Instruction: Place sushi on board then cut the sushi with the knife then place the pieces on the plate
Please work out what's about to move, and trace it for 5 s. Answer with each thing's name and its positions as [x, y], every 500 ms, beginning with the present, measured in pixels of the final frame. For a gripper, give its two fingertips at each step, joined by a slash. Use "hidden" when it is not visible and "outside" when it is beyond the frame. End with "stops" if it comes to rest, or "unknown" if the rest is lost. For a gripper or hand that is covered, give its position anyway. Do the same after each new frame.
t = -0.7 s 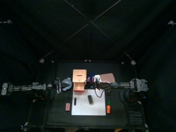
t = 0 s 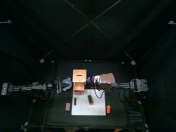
red plastic knife: [90, 83] [90, 83] [90, 83] [90, 83] [90, 83] [91, 83] [93, 81] [92, 87] [92, 91] [93, 93] [93, 94]
blue plastic knife: [92, 77] [92, 77] [92, 77] [92, 77] [94, 77] [95, 80] stops
robot's left gripper: [69, 85]/[69, 85] [69, 85]/[69, 85] [68, 85]/[69, 85] [68, 85]/[69, 85] [68, 85]/[69, 85] [68, 85]/[69, 85] [69, 85]/[69, 85] [69, 85]/[69, 85] [74, 89]/[74, 91] [80, 92]/[79, 98] [84, 93]/[84, 99]
robot's right gripper: [99, 85]/[98, 79] [97, 85]/[95, 79] [97, 85]/[96, 80] [97, 84]/[96, 80] [97, 82]/[97, 80] [97, 82]/[96, 80] [100, 81]/[99, 79] [98, 87]/[99, 85] [99, 93]/[99, 91] [100, 94]/[99, 92] [100, 94]/[100, 92]

